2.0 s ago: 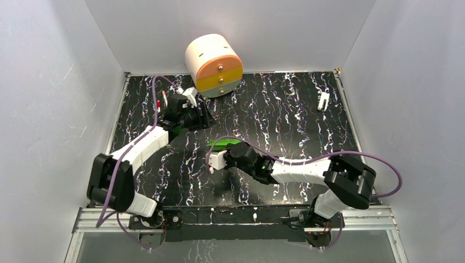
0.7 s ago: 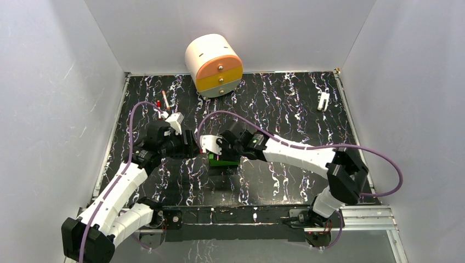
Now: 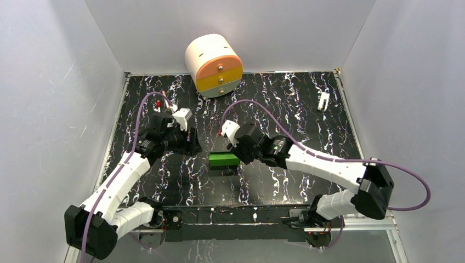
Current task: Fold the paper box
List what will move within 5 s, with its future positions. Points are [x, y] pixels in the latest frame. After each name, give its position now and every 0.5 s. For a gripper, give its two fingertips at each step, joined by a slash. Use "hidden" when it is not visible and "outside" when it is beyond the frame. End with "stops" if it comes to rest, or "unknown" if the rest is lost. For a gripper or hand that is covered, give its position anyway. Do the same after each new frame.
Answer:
robot's left gripper: [190, 147]/[202, 149] [198, 150]/[207, 154] [200, 151]/[208, 154] [202, 151]/[209, 154] [205, 152]/[208, 154] stops
robot's right gripper: [239, 155]/[243, 148] [241, 153]/[244, 149] [240, 152]/[243, 149] [240, 152]/[242, 150] [241, 153]/[241, 153] [240, 153]/[240, 153] [240, 155]/[240, 155] stops

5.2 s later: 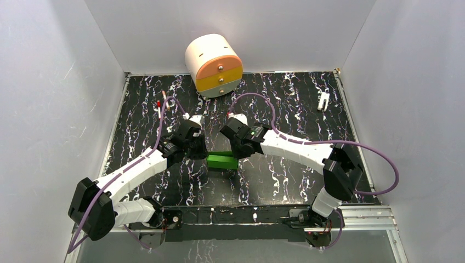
robot's left gripper: [208, 154]/[209, 154] [208, 155]/[209, 155] [208, 157]/[209, 157] [209, 158]/[210, 158] [213, 156]/[214, 155] [211, 157]/[212, 156] [210, 159]/[211, 159] [212, 163]/[212, 163] [215, 166]/[216, 166] [214, 164]/[215, 164] [213, 161]/[214, 160]

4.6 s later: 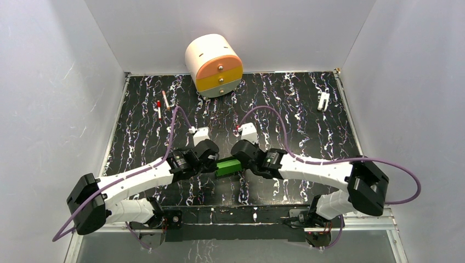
robot's left gripper: [214, 163]/[215, 163] [213, 159]/[214, 159] [213, 159]/[214, 159] [211, 159]/[212, 159] [211, 159]/[212, 159] [212, 160]/[213, 160] [213, 162]/[213, 162] [204, 168]/[208, 167] [196, 174]/[210, 163] [198, 168]/[208, 157] [202, 165]/[207, 157]
robot's right gripper: [245, 157]/[245, 157] [245, 159]/[245, 159] [244, 160]/[245, 159] [236, 157]/[244, 149] [236, 170]/[239, 154] [237, 172]/[238, 160] [237, 174]/[238, 166] [233, 173]/[234, 167] [232, 171]/[232, 165] stops

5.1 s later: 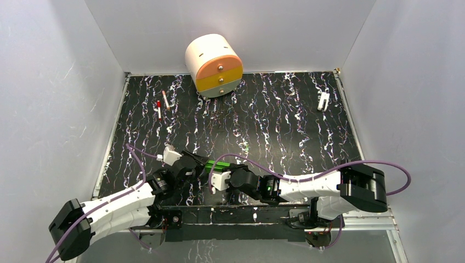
robot's right gripper: [230, 171]/[231, 165] [230, 170]/[230, 164] [230, 169]/[233, 161] [228, 169]/[242, 151] [237, 161]/[254, 160] [239, 162]/[249, 166] [236, 160]/[243, 164] [237, 165]/[240, 167] [239, 165]/[240, 166] [238, 161]/[240, 162] [238, 157]/[240, 158]

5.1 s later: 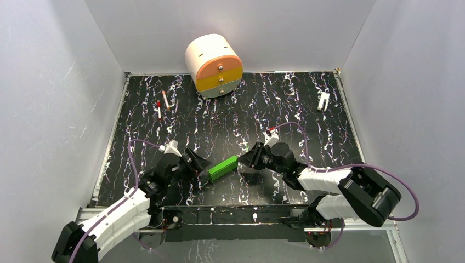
green paper box: [223, 168] [223, 168] [224, 169] [223, 167] [223, 163] [226, 159] [228, 155] stops
robot's left gripper: [200, 170]/[210, 162] [197, 173]/[208, 164] [204, 180]/[212, 172] [209, 176]/[213, 171] [210, 169]/[214, 165] [212, 159]/[215, 156] [212, 157]/[214, 155] [213, 157]/[215, 155] [201, 153]/[213, 147] [206, 138]/[222, 141] [226, 146]/[236, 156]
robot's right gripper: [238, 158]/[242, 158] [235, 155]/[243, 156] [233, 156]/[240, 157] [233, 155]/[236, 156] [230, 144]/[233, 145] [235, 135]/[240, 136] [238, 143]/[243, 143] [241, 143]/[242, 143] [238, 140]/[244, 139] [251, 130]/[266, 123] [268, 138]/[285, 131]

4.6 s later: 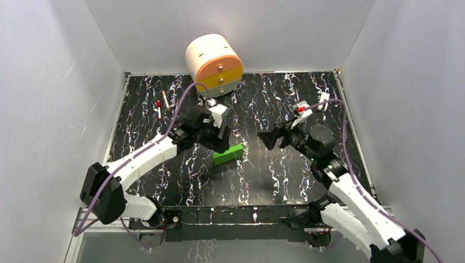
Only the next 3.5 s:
green paper box: [227, 154] [227, 154] [227, 147] stops
robot's left gripper: [215, 140]/[229, 147] [225, 148]/[232, 157] [231, 138]/[232, 143] [227, 144]/[226, 153] [224, 139]/[231, 159] [180, 120]/[203, 125] [145, 131]/[168, 126] [138, 135]/[161, 130]
robot's right gripper: [258, 132]/[274, 124] [270, 140]/[287, 133] [273, 143]/[291, 136] [275, 143]/[294, 136] [279, 141]/[299, 134] [290, 137]/[312, 133] [298, 136]/[322, 134] [298, 137]/[322, 135]

